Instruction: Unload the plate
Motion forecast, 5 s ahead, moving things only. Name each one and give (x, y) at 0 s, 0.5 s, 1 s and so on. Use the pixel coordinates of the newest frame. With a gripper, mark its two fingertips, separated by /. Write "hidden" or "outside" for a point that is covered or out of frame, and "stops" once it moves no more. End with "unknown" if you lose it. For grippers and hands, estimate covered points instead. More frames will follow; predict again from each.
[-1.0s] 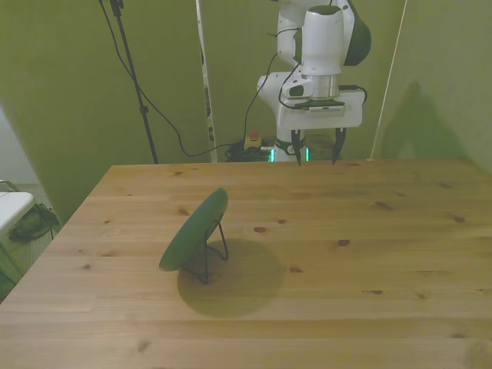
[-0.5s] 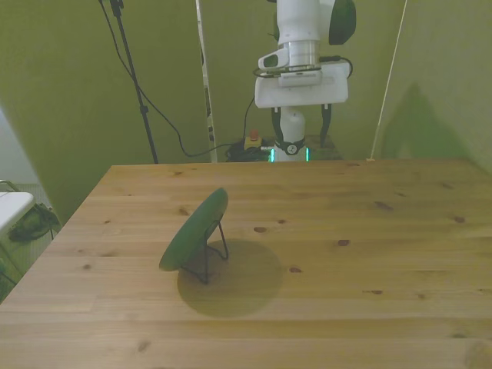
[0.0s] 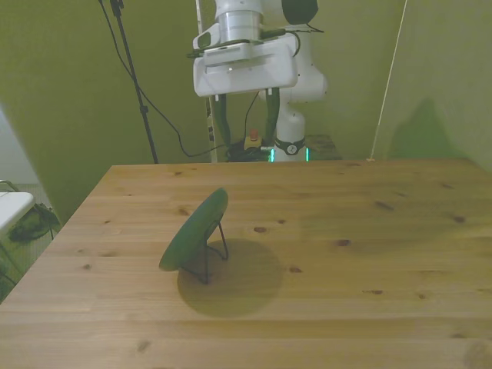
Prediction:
green plate: (194, 229) (194, 229) (194, 229) (194, 229) (194, 229) (194, 229) (194, 230) (194, 228) (194, 205) (231, 153) (294, 171)
gripper: (233, 142)/(270, 140) (219, 150)/(255, 148) (187, 167)/(219, 167) (207, 193)/(244, 190) (204, 196)/(241, 190) (215, 205)/(236, 201) (219, 205)/(229, 204) (223, 203)/(223, 203) (219, 187)/(219, 187) (238, 119)/(239, 119) (349, 129)/(349, 129)

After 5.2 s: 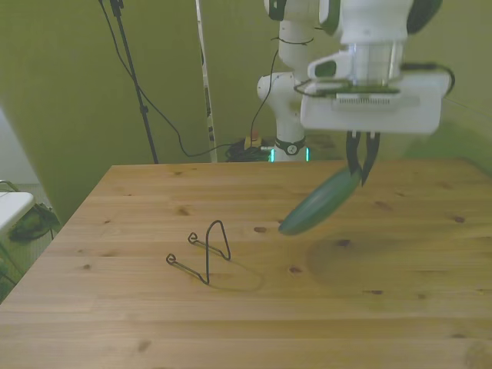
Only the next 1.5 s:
green plate: (320, 201) (303, 248) (301, 252) (299, 256)
gripper: (359, 179)/(359, 179) (347, 248)/(347, 248) (341, 257)/(341, 257) (348, 234)/(355, 235)

